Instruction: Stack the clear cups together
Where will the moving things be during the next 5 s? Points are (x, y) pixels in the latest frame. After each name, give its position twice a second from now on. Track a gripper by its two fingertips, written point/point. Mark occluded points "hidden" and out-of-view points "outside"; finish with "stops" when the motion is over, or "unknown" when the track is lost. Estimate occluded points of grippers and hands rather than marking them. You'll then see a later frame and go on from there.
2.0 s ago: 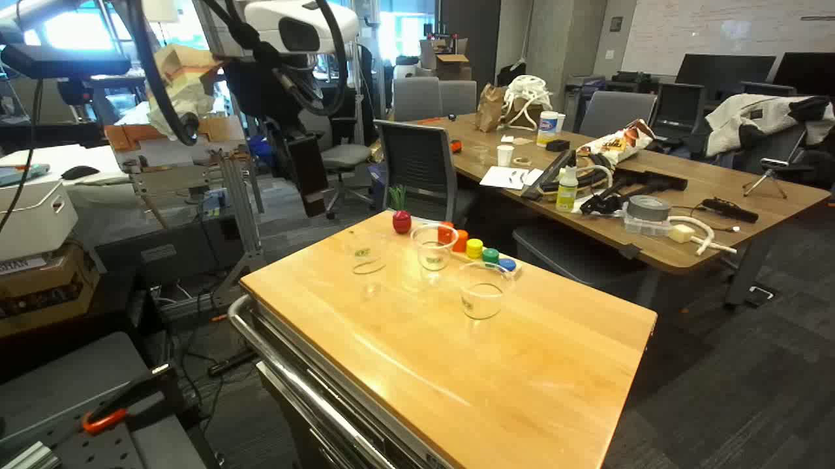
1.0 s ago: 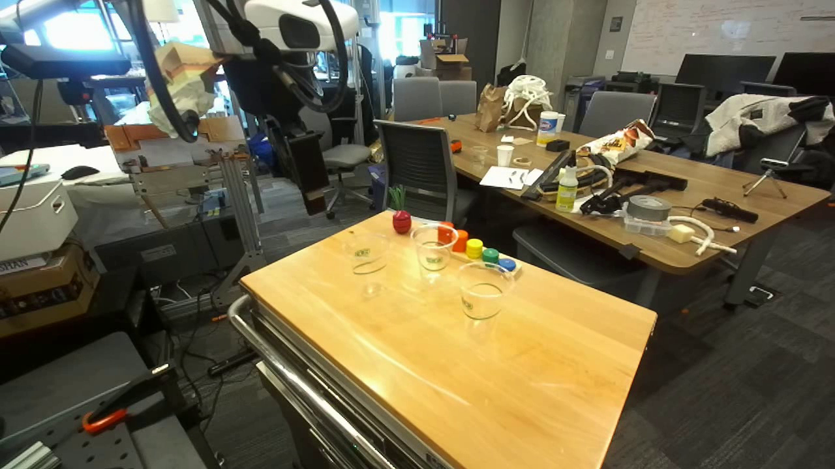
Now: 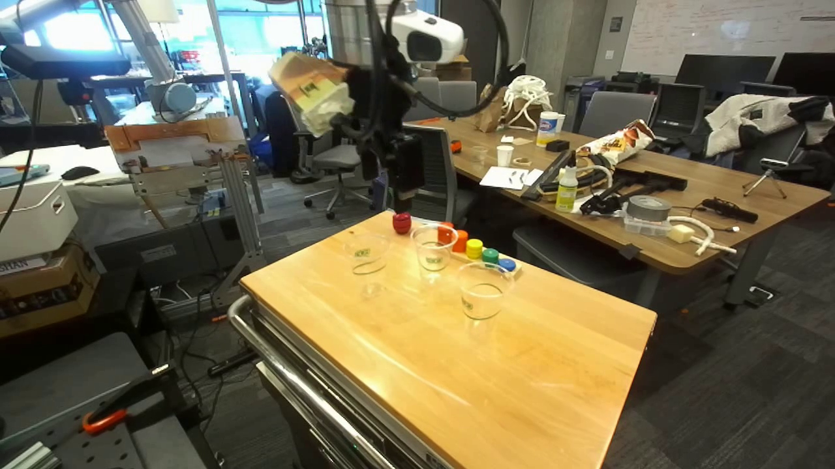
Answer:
clear plastic cup: (481, 290) (481, 290) (481, 290) (478, 290) (478, 280) (475, 262) (454, 218) (433, 183) (430, 203) (428, 223) (429, 243)
gripper: (404, 211)/(373, 181) (471, 276)/(438, 244) (500, 312)/(465, 281) (495, 319)/(478, 302) (495, 290)/(493, 288) (493, 280)/(491, 278) (469, 191)/(468, 189) (443, 180)/(442, 178) (440, 199)/(439, 197) (442, 216)/(441, 214) (441, 243)/(434, 232)

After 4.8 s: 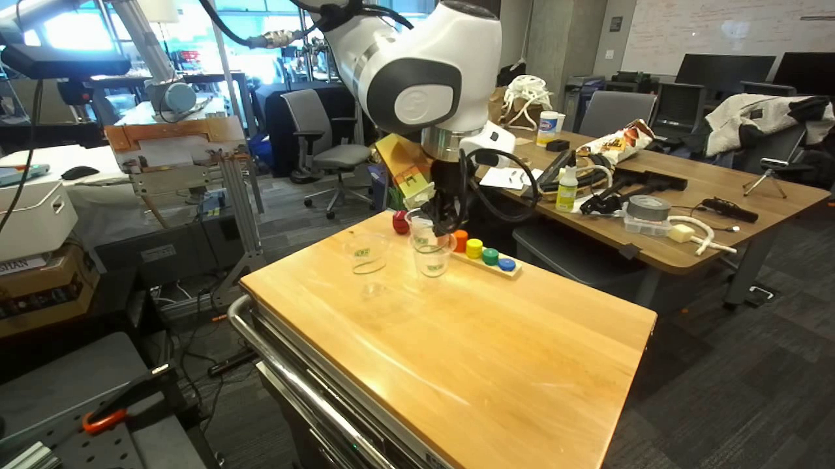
clear plastic cup: (428, 237) (431, 250) (431, 250) (431, 250) (427, 249) (421, 245) (418, 243) (423, 241) (424, 198) (401, 185) (372, 196)
clear plastic cup: (431, 253) (431, 253) (431, 253) (431, 253) (427, 252) (422, 248) (419, 245) (424, 243) (425, 201) (403, 189) (374, 200)
gripper: (440, 234)/(438, 231) (444, 242)/(429, 221) (464, 250)/(439, 223) (450, 268)/(425, 240) (444, 276)/(420, 248) (427, 266)/(417, 252) (424, 259)/(423, 257) (430, 257)/(429, 255) (431, 211)/(430, 209) (409, 184)/(408, 182) (376, 201)/(375, 199)

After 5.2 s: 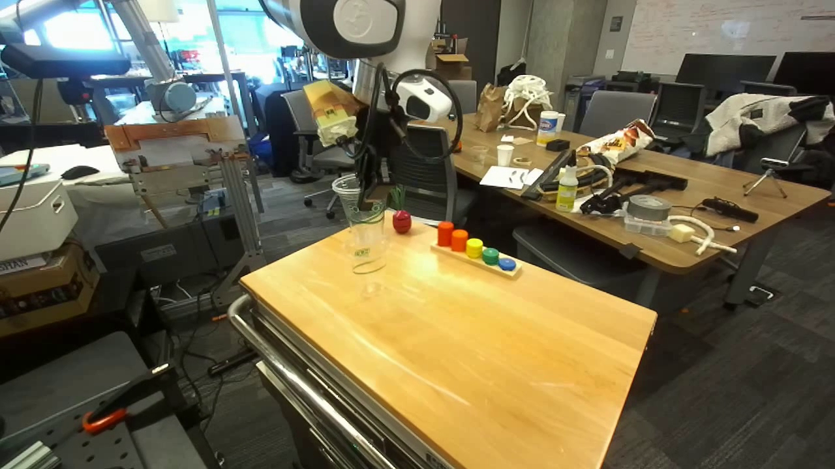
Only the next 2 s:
clear plastic cup: (360, 203) (348, 213) (346, 220) (357, 236) (367, 250)
clear plastic cup: (361, 207) (350, 217) (347, 224) (358, 239) (367, 253)
gripper: (366, 211)/(365, 209) (354, 224)/(353, 222) (353, 232)/(352, 230) (365, 243)/(355, 230) (382, 246)/(355, 218)

